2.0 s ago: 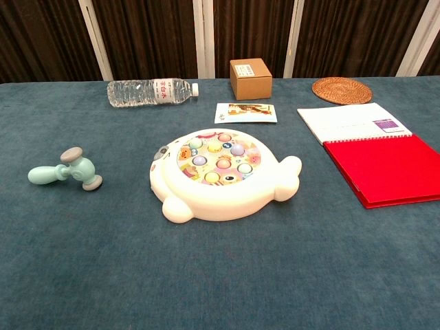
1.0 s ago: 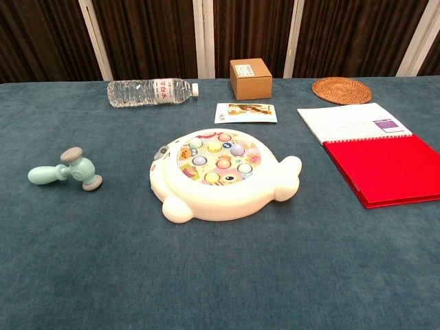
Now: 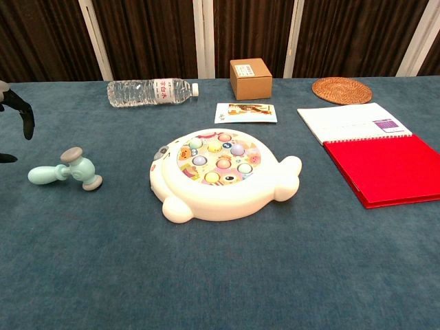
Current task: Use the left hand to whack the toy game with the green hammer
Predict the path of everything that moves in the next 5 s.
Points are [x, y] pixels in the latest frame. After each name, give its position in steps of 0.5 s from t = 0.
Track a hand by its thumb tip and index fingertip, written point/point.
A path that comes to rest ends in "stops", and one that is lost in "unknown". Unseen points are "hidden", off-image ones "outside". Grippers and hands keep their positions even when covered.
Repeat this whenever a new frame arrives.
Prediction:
green toy hammer: [68, 171] [68, 171] [68, 171] [68, 171] [68, 171] [70, 168] [70, 158] [95, 142] [132, 114] [159, 109] [164, 120]
left robot hand: [16, 159]/[28, 138] [49, 165]/[57, 153] [68, 171]/[76, 156] [69, 175]/[79, 159] [72, 177]/[81, 162] [73, 175]/[81, 160] [79, 164]/[83, 149] [104, 149]/[107, 133] [140, 121]/[144, 102] [167, 116]/[172, 97] [173, 126]/[181, 107]

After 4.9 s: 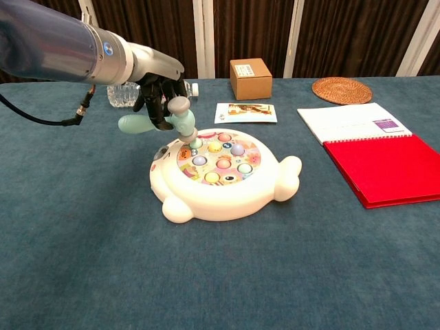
green toy hammer: [164, 121] [167, 115] [172, 123] [176, 122] [184, 115] [191, 123] [192, 130] [187, 116] [132, 110] [63, 153] [61, 170]
left robot hand: [172, 127]/[180, 108] [176, 122]/[184, 102] [180, 129]/[189, 110] [185, 127]/[193, 108] [194, 121]/[203, 102] [201, 130]/[210, 111] [201, 137]/[211, 118] [197, 123]/[206, 104] [142, 118]/[150, 99] [71, 162]/[80, 144] [69, 177]/[78, 159]

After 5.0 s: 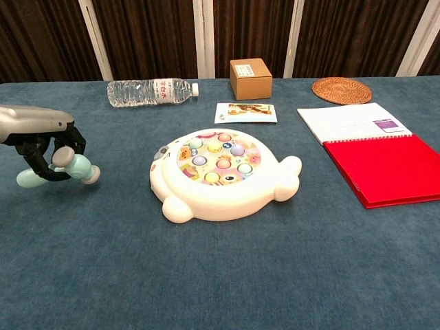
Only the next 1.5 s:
robot's left hand: [70, 157] [70, 164] [70, 166] [67, 167]

